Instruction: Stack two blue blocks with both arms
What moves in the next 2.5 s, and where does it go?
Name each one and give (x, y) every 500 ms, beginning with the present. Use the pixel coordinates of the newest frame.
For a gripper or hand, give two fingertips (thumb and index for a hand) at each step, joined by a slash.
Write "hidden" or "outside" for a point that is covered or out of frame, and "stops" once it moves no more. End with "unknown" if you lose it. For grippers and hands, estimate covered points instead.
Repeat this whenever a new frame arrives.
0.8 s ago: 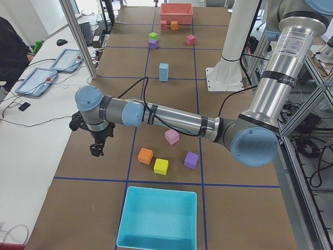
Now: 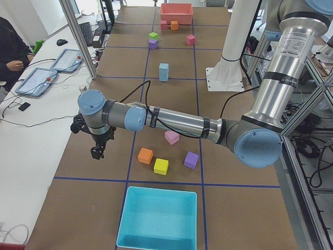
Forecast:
person's hand: (22, 64)/(23, 67) outside outside outside outside (5, 65)/(7, 68)
robot's left gripper: (102, 156)/(112, 140) (103, 158)/(112, 141) (102, 160)/(112, 142) (102, 164)/(111, 146) (102, 167)/(111, 149) (104, 172)/(112, 153)
robot's right gripper: (155, 6)/(154, 2) (156, 6)/(154, 1) (156, 5)/(155, 1) (156, 1)/outside outside outside

